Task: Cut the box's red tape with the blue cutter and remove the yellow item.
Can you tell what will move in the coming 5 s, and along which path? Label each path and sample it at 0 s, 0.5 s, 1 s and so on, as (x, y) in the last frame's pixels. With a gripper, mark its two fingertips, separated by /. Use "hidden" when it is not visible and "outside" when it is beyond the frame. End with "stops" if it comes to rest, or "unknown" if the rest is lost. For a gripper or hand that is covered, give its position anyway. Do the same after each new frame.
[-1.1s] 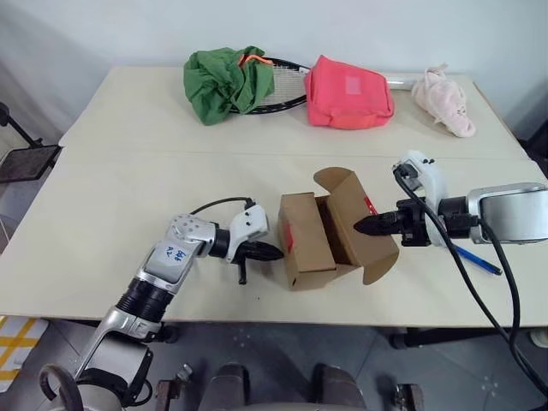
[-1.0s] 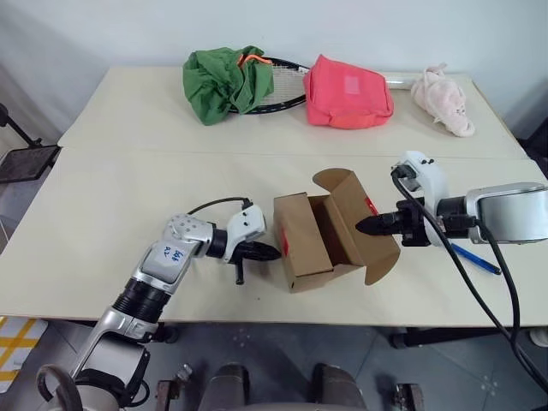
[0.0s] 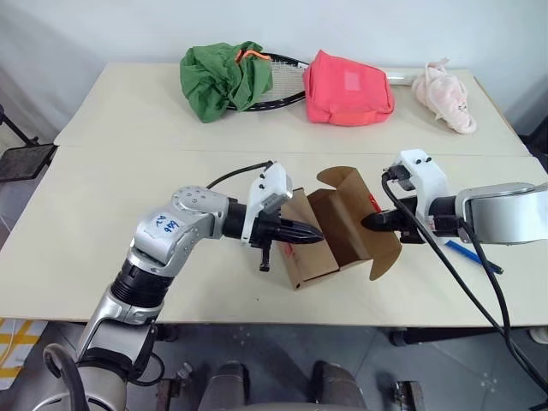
brown cardboard box with red tape: (335, 231) (336, 232) (325, 231) (330, 234) (329, 233) (329, 233) (311, 235) (312, 233) (320, 231) (328, 229) (335, 228)
yellow plush toy: hidden hidden (284, 250) hidden hidden hidden (269, 258) (279, 252) (285, 249) (288, 249) (292, 248)
left gripper: (325, 236)/(321, 239) (305, 236)/(302, 238) (267, 259)/(265, 261) (253, 268)/(250, 270) (282, 242)/(279, 245) (290, 244)/(286, 247) (253, 265)/(251, 267) (254, 260)/(252, 262) (233, 258)/(230, 248) (203, 258)/(199, 235) (207, 248)/(204, 211)
right gripper: (360, 222)/(363, 224) (365, 223)/(368, 225) (364, 219)/(367, 221) (362, 224)/(365, 227) (360, 223)/(363, 225) (360, 223)/(362, 225) (349, 219)/(351, 221) (347, 228)/(349, 230) (358, 244)/(364, 227) (373, 261)/(383, 220) (380, 279)/(393, 217)

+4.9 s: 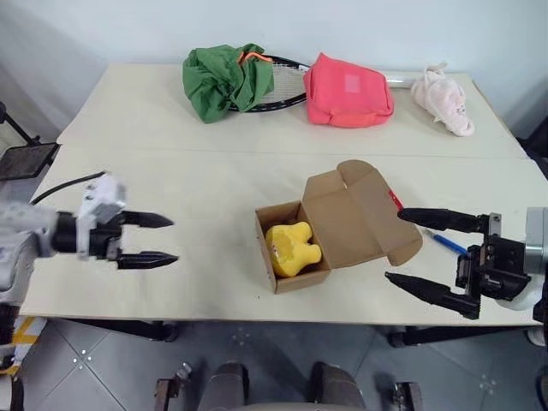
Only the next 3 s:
brown cardboard box with red tape: (334, 228) (334, 228) (331, 231) (328, 235) (325, 238) (324, 239) (318, 239)
yellow plush toy: (291, 248) (291, 248) (293, 213) (296, 155) (205, 169) (135, 223) (129, 227)
left gripper: (179, 258)/(174, 223) (265, 260)/(265, 224) (294, 225)/(294, 199) (294, 157)/(291, 147) (206, 169)/(197, 163) (128, 234)/(105, 216) (97, 251)/(68, 222)
right gripper: (384, 274)/(397, 214) (361, 284)/(372, 221) (355, 282)/(369, 222) (361, 275)/(381, 221) (343, 275)/(359, 220) (333, 277)/(342, 221) (355, 265)/(369, 214)

